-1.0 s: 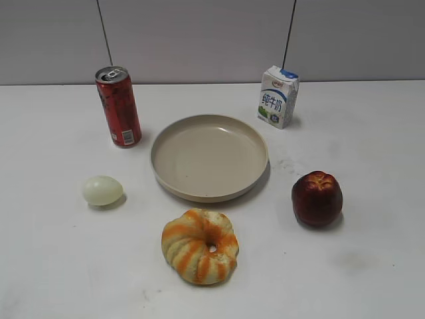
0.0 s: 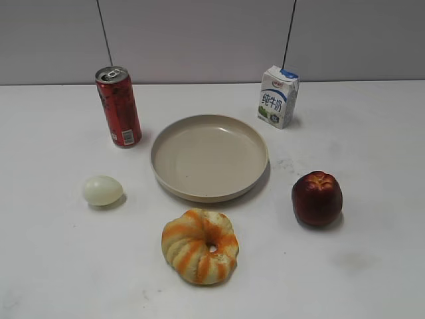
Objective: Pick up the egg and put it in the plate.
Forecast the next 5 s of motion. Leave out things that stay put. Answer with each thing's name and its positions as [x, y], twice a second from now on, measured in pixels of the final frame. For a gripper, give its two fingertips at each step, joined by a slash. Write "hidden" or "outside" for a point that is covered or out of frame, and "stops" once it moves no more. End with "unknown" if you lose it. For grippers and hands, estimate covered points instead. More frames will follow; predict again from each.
pale egg: [102, 191] [102, 191] [102, 191] [102, 191] [99, 193] [106, 190] [175, 127] [201, 159] [202, 168] [203, 169] [205, 169]
robot's left gripper: outside outside [28, 141]/[63, 158] [90, 169]/[113, 194] [102, 185]/[120, 207] [101, 188]/[116, 204] [185, 114]/[205, 126] [203, 159]/[222, 171] [195, 143]/[219, 161] [109, 106]/[137, 130] [1, 150]/[37, 172]

